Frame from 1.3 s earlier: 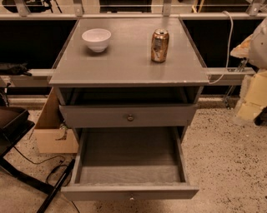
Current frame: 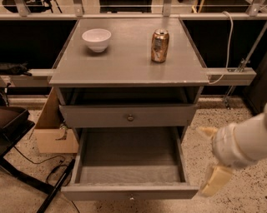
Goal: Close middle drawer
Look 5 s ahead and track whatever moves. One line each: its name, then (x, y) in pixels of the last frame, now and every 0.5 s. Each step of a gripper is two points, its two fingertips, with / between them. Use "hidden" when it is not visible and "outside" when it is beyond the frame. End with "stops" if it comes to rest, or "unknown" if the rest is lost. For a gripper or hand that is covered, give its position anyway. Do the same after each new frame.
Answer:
gray wooden drawer with knob: (130, 163) (130, 163) (130, 163) (130, 163) (130, 163) (130, 163) (130, 163) (130, 163) (130, 161) (130, 159) (130, 154)
robot gripper: (197, 129)/(202, 195) (194, 145)/(195, 204) (191, 161)/(187, 211) (188, 178)/(184, 210) (185, 211)/(184, 211) (174, 207)/(173, 210) (163, 204)/(163, 208) (162, 202)/(161, 207) (161, 200)/(160, 205) (159, 196)/(159, 201) (157, 188)/(157, 191)

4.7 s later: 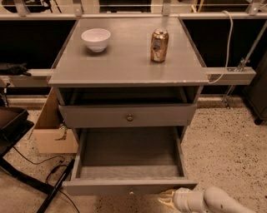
gray wooden drawer with knob: (130, 158) (130, 151) (130, 145) (130, 139) (130, 136) (130, 134) (130, 133) (130, 131) (130, 127) stops
robot gripper: (159, 195)/(159, 200) (155, 184)/(156, 187) (150, 171)/(151, 174) (148, 161)/(148, 164) (149, 157)/(149, 160) (150, 154)/(150, 157) (151, 152)/(148, 163) (154, 147)/(147, 170) (159, 139)/(148, 175) (155, 149)/(149, 168) (150, 158)/(150, 161)

